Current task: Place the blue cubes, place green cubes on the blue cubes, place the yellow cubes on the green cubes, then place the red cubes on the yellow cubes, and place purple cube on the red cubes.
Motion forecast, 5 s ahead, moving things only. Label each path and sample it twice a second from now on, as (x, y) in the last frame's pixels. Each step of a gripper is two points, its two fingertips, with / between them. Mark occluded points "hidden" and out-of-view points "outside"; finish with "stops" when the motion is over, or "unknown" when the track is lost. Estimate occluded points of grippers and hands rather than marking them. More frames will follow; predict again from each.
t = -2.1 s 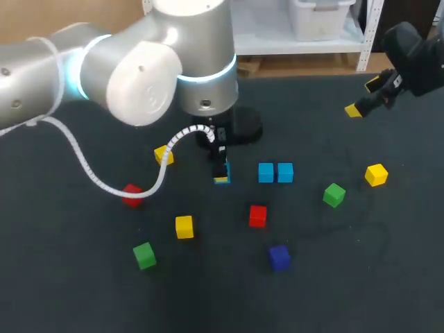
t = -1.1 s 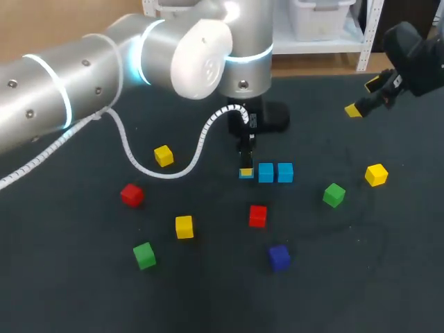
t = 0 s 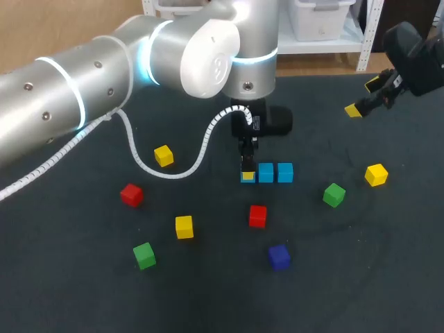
green cube: (144, 256) (144, 256) (144, 256) (144, 256) (144, 256) (144, 256) (144, 256) (143, 248) (142, 233) (143, 210) (174, 169)
robot's left gripper: (248, 168)/(248, 177) (248, 162)/(249, 182) (226, 140)/(234, 165) (181, 143)/(197, 167) (145, 173)/(168, 197) (123, 210)/(149, 238) (133, 226)/(154, 256) (131, 229)/(149, 260) (137, 237)/(144, 255) (142, 204)/(145, 216) (175, 160)/(174, 172)

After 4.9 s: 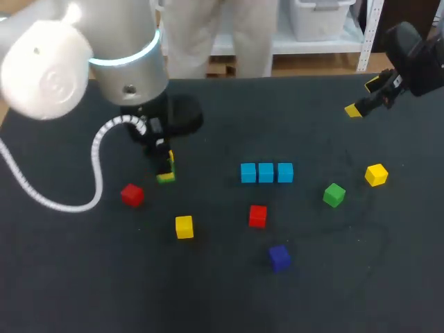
green cube: (165, 172) (209, 158) (235, 152) (249, 154) (253, 157) (257, 161) stops
robot's left gripper: (167, 164)/(167, 176) (211, 152)/(209, 162) (238, 146)/(237, 155) (252, 149)/(252, 157) (258, 154)/(258, 162) (259, 157)/(260, 164) (260, 153)/(261, 169) (257, 150)/(259, 167) (255, 155)/(257, 164) (253, 155)/(254, 163) (252, 158)/(253, 166)

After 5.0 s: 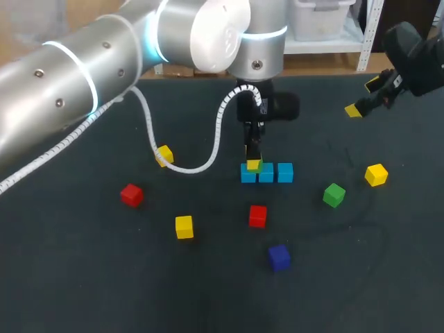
robot's left gripper: (252, 158)/(253, 166) (252, 159)/(252, 169) (253, 158)/(254, 167) (253, 157)/(254, 167) (253, 158)/(254, 166) (253, 156)/(254, 168) (243, 132)/(250, 155) (205, 103)/(221, 126) (146, 110)/(175, 129) (122, 142)/(156, 154) (115, 117)/(149, 130)

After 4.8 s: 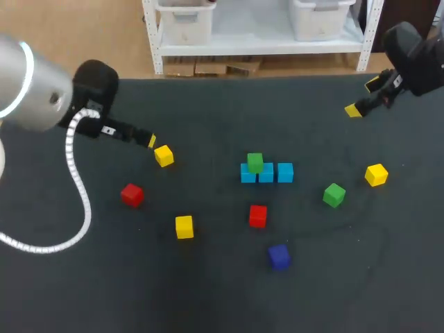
green cube: (334, 195) (334, 195) (334, 195) (334, 195) (334, 195) (334, 195) (334, 195) (334, 195) (336, 192) (321, 173) (297, 159)
robot's left gripper: (116, 129)/(150, 141) (110, 115)/(144, 129) stops
robot's right gripper: (350, 112)/(369, 90) (350, 112)/(368, 90) (350, 112)/(369, 90) (350, 115)/(368, 93) (344, 162)/(347, 128) (351, 211)/(335, 176) (354, 209)/(324, 180) (343, 207)/(322, 185) (340, 196)/(332, 186) (322, 176)/(319, 165) (295, 160)/(293, 150)

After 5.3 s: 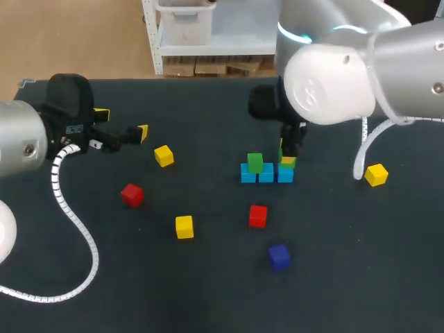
green cube: (287, 157) (282, 161) (280, 162) stops
robot's right gripper: (288, 161)/(286, 151) (282, 163)/(281, 154) (279, 165)/(278, 155) (278, 166)/(276, 157) (278, 166)/(277, 157) (279, 173)/(276, 145) (281, 166)/(279, 153) (281, 166)/(280, 156) (281, 166)/(280, 156) (280, 167)/(278, 157) (280, 174)/(277, 151)

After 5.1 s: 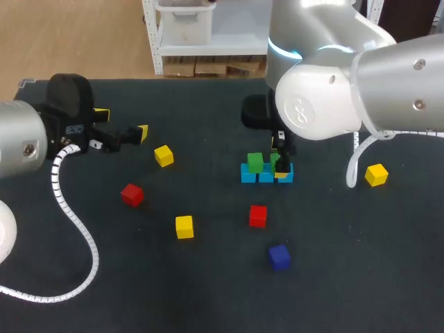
robot's right gripper: (280, 176)/(277, 149) (280, 173)/(278, 152) (280, 169)/(278, 157) (280, 170)/(279, 158) (279, 169)/(278, 158) (279, 171)/(277, 156) (300, 159)/(305, 130) (330, 161)/(342, 136) (339, 152)/(355, 129) (356, 124)/(377, 103) (365, 111)/(388, 88)

